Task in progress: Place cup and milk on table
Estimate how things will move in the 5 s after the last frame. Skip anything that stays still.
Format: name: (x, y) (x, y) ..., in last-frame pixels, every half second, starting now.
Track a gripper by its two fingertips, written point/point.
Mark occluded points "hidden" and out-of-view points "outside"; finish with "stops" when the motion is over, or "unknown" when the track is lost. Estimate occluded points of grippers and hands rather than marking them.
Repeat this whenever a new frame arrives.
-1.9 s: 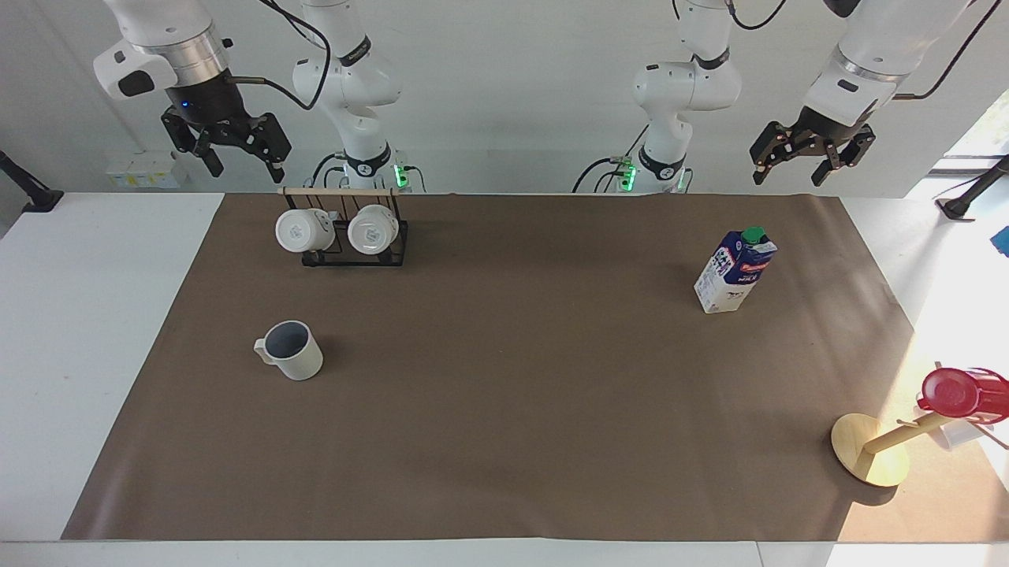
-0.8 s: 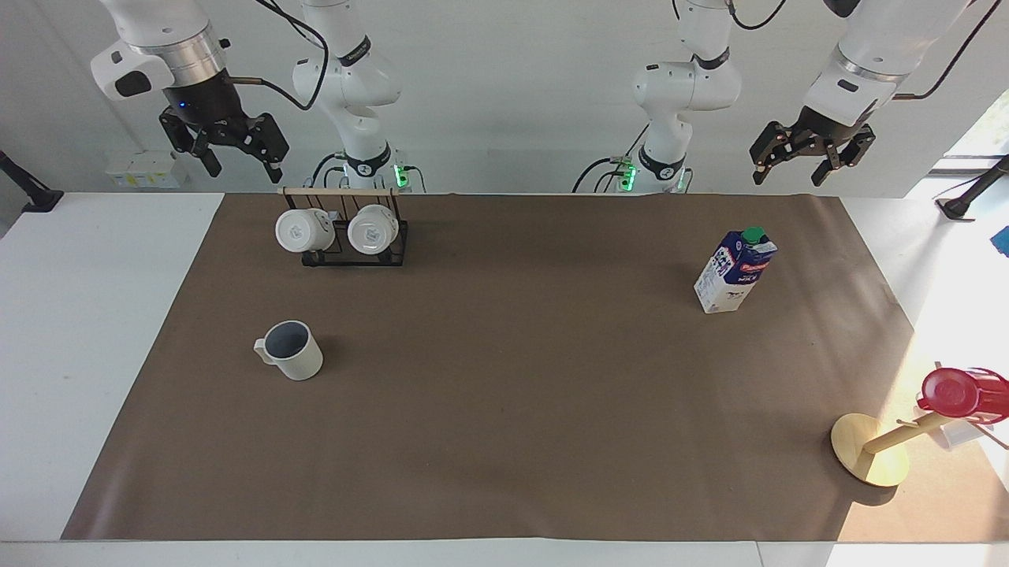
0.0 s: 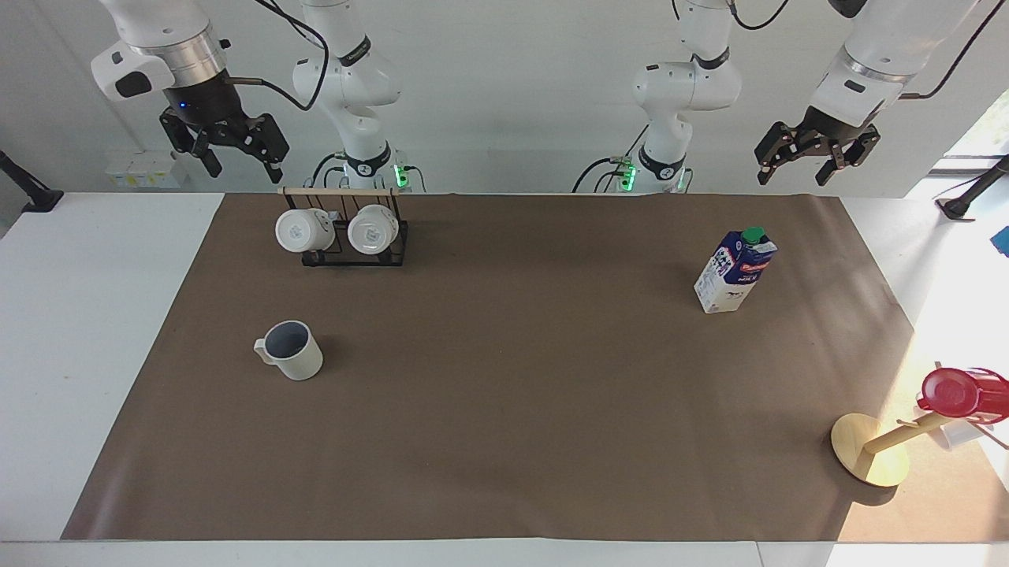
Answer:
robot's right gripper: (218, 173)/(275, 179) (217, 174)/(275, 180) (218, 177)/(275, 183) (218, 178)/(275, 184) (217, 178)/(274, 184) (217, 178)/(274, 184) (212, 191)/(270, 197) (227, 243)/(281, 250) (250, 311)/(300, 318) (282, 336)/(328, 341) (286, 346)/(331, 348)

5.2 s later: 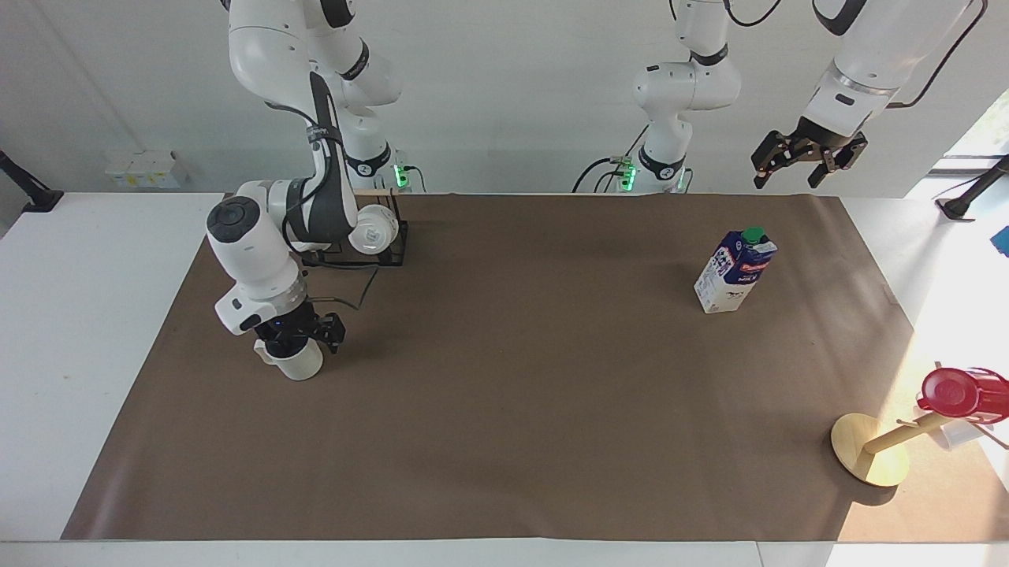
white mug with dark interior: (292, 350) (292, 350) (303, 352) (377, 341) (453, 320) (488, 311) (498, 304) (507, 299) stops
blue and white milk carton: (733, 271) (733, 271) (733, 271) (733, 271) (733, 271) (733, 271) (733, 271) (733, 271) (744, 265) (696, 250) (636, 247)
robot's left gripper: (761, 185)/(812, 184) (746, 203)/(793, 202) (735, 225)/(780, 224) (730, 233)/(774, 232) (727, 240)/(771, 240) (729, 241)/(770, 241) (732, 243)/(764, 243) (734, 244)/(760, 244) (748, 237)/(774, 237) (698, 220)/(723, 220) (631, 216)/(655, 215)
robot's right gripper: (289, 349)/(332, 350) (308, 353)/(323, 353) (324, 351)/(326, 351) (405, 337)/(407, 337) (479, 318)/(482, 319) (527, 313)/(529, 313) (524, 304)/(526, 304) (521, 304)/(535, 306) (497, 291)/(542, 298) (389, 264)/(439, 276) (257, 238)/(310, 245)

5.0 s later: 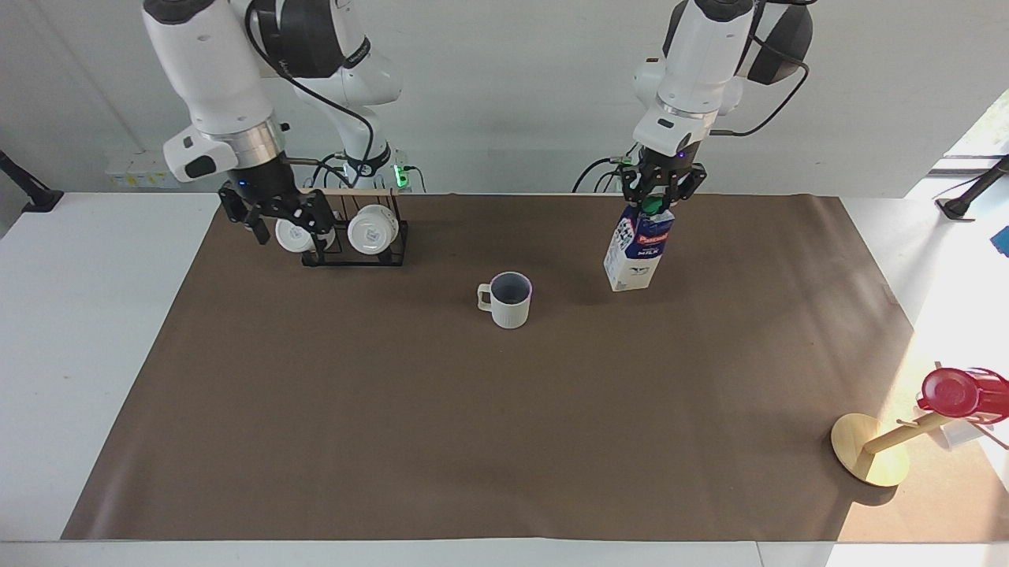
blue and white milk carton: (638, 246) (598, 262) (578, 274) (570, 280) stops
robot's left gripper: (635, 216)/(659, 215) (595, 234)/(618, 233) (575, 245)/(597, 243) (564, 254)/(586, 252) (560, 257)/(588, 255) (561, 245)/(606, 241) (652, 201)/(704, 200) (750, 174)/(806, 177) stops
robot's right gripper: (265, 240)/(318, 247) (244, 192)/(300, 199) (266, 181)/(324, 185) (265, 181)/(323, 185) (265, 181)/(323, 184) (265, 181)/(323, 184) (265, 181)/(323, 184) (265, 181)/(323, 184) (264, 181)/(322, 185) (260, 181)/(317, 185) (250, 181)/(307, 186)

